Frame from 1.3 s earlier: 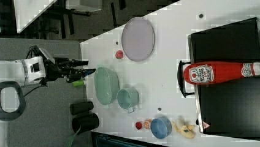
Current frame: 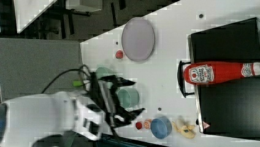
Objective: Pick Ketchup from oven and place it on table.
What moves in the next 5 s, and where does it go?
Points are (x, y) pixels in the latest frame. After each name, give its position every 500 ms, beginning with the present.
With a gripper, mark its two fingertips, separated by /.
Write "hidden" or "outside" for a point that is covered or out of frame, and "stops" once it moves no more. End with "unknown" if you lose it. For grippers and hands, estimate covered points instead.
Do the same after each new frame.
red ketchup bottle: (221, 73) (227, 74) (232, 75) (237, 75) (180, 62) (120, 47) (117, 51) (137, 61) (157, 71) (164, 75) (164, 76)
black robot gripper: (136, 83)/(145, 109) (161, 77)/(167, 102) (185, 71)/(189, 95) (209, 65)/(210, 89) (158, 59)/(163, 79) (104, 52)/(112, 69) (103, 56)/(112, 71) (123, 65)/(132, 79) (143, 73)/(151, 86) (124, 69)/(133, 83) (94, 63)/(104, 79)

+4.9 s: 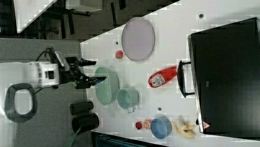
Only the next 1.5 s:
black robot gripper: (96, 63)/(106, 78) (85, 66)/(95, 82) (83, 68)/(92, 84) (89, 68)/(97, 85)

